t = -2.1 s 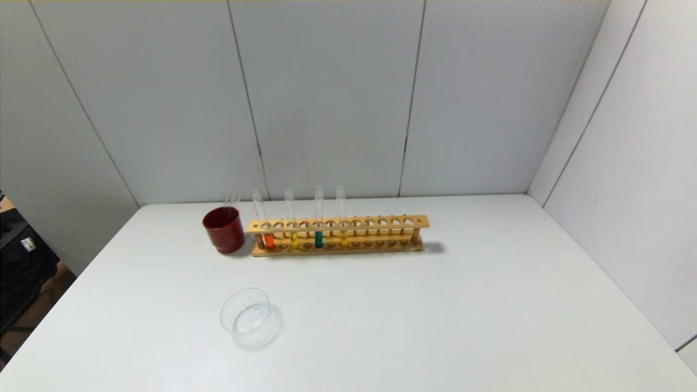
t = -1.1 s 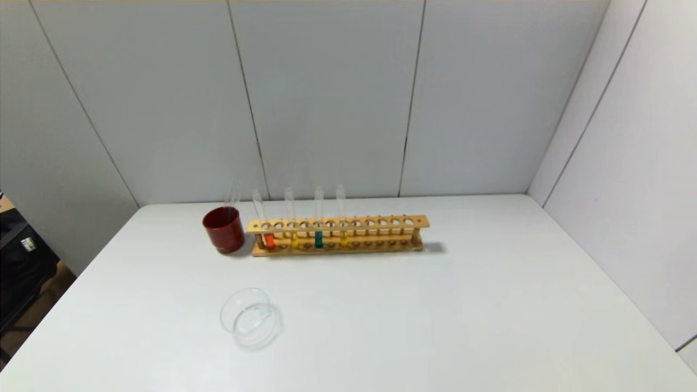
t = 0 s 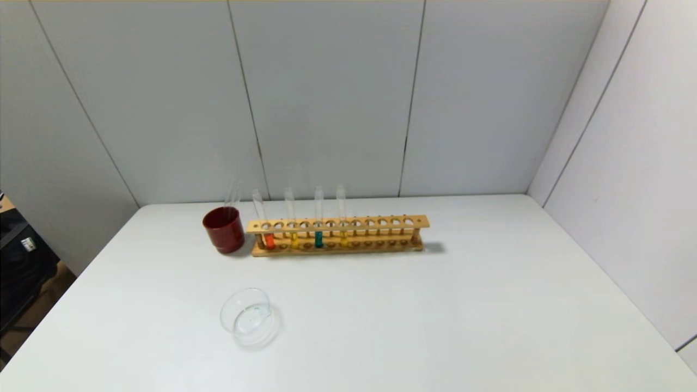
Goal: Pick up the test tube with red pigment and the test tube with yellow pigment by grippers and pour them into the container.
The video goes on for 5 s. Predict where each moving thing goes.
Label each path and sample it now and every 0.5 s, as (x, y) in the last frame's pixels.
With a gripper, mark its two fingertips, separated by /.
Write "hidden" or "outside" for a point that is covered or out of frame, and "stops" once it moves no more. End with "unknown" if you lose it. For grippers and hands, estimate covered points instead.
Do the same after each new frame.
test tube with red pigment: (264, 219) (264, 219) (264, 219) (264, 219) (264, 219) (264, 219) (263, 219) (261, 213) (246, 193) (199, 184) (169, 198)
robot's left gripper: outside (66, 183)/(126, 199) (171, 183)/(218, 192) (222, 202)/(263, 208) (235, 205)/(274, 208) (240, 204)/(278, 206) (250, 205)/(271, 206) (257, 204)/(264, 205) (244, 177)/(252, 178) (204, 157)/(213, 159) (149, 205)/(159, 208)

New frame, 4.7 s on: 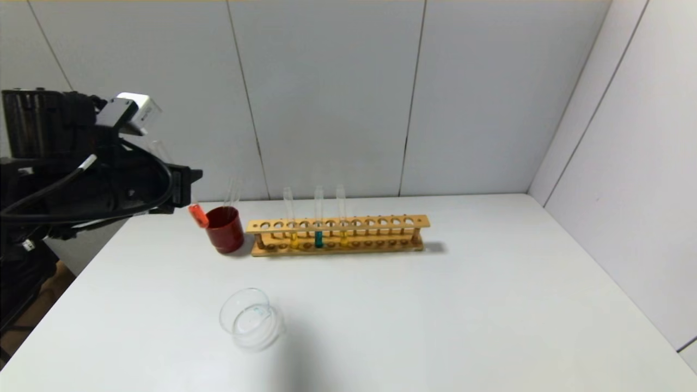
test tube with red pigment: (181, 184) (162, 204) (144, 225) (145, 228) (150, 229) (163, 231) (187, 234) (203, 241) (209, 250) stops
robot's left gripper: (182, 169)/(192, 171) (151, 214)/(161, 218) (161, 213)/(168, 222) (168, 207)/(171, 218) (180, 210)/(181, 221) (191, 217)/(190, 228) (213, 217)/(213, 227) (215, 226)/(213, 236) (225, 240)/(223, 249) stops

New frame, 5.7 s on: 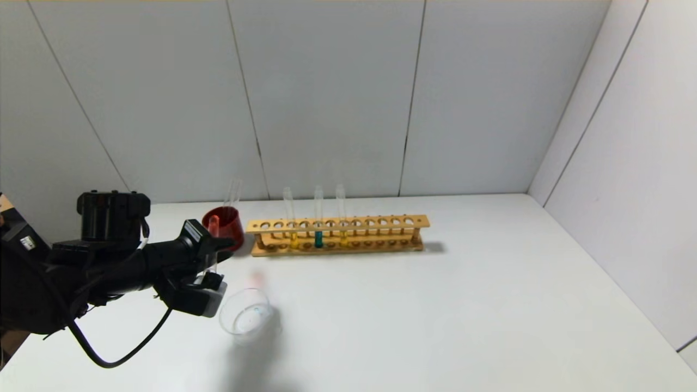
test tube with red pigment: (212, 249) (221, 251) (225, 251) (228, 251) (229, 251) (233, 248) (235, 245) (235, 242) (235, 242) (234, 245) (237, 238)
robot's left gripper: (228, 244)/(225, 252) (238, 250)/(234, 257) (239, 249)/(235, 256) (242, 249)/(238, 256) (243, 251)/(239, 258) (247, 241)/(243, 247) (250, 245)/(246, 251) (248, 243)/(244, 249) (248, 244)/(244, 249) (249, 247)/(244, 251) (250, 241)/(245, 245)

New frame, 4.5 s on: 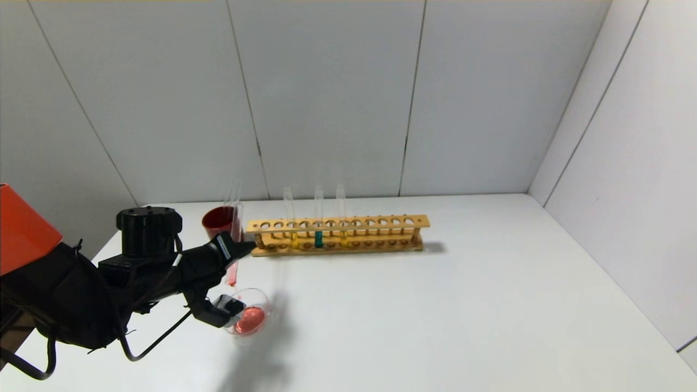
test tube with red pigment: (234, 245) (237, 239) (237, 238) (237, 233) (208, 217) (186, 223) (197, 221) (198, 206) (200, 199) (202, 190) (200, 190)
robot's left gripper: (249, 246)/(244, 251) (251, 241)/(245, 245) (250, 240)/(245, 243) (251, 237)/(246, 240) (229, 209)/(226, 216) (179, 213)/(184, 221) (178, 164)/(188, 166) (182, 169)/(192, 170) (176, 176)/(185, 175) (196, 181)/(204, 179) (189, 175)/(197, 173)

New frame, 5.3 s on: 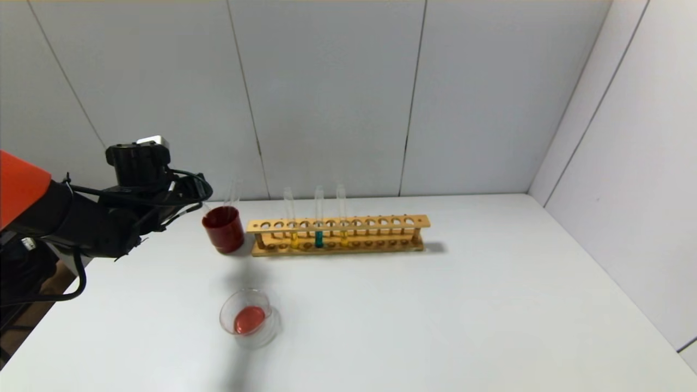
test tube with red pigment: (196, 194) (202, 200) (209, 206) (221, 212) (228, 213) (229, 213) hidden hidden hidden hidden hidden
robot's left gripper: (187, 182)/(195, 180) (193, 187)/(200, 185) (199, 189)/(208, 187) (190, 190)/(221, 184) (175, 162)/(218, 156) (177, 177)/(230, 176) (207, 207)/(260, 206) (238, 207)/(286, 206) (255, 198)/(298, 198) (262, 200)/(303, 200) (275, 204)/(300, 204)

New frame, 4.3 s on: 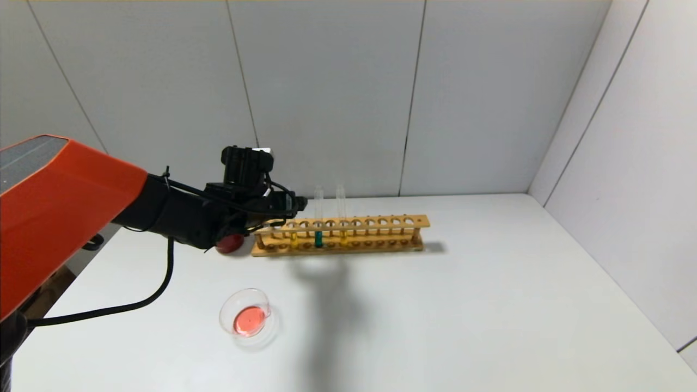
test tube with yellow pigment: (292, 218) (291, 218) (291, 218) (284, 197) (264, 151) (237, 174) (212, 199) (195, 216) (181, 231) (190, 239) (203, 245)
robot's left gripper: (259, 199)/(300, 198) (269, 203)/(302, 204) (285, 204)/(292, 204) (281, 185)/(288, 186) (262, 137)/(270, 138) (239, 154)/(247, 157) (222, 188)/(227, 195) (210, 229)/(213, 239) (197, 228)/(197, 238) (207, 237)/(205, 247) (216, 233)/(213, 242)

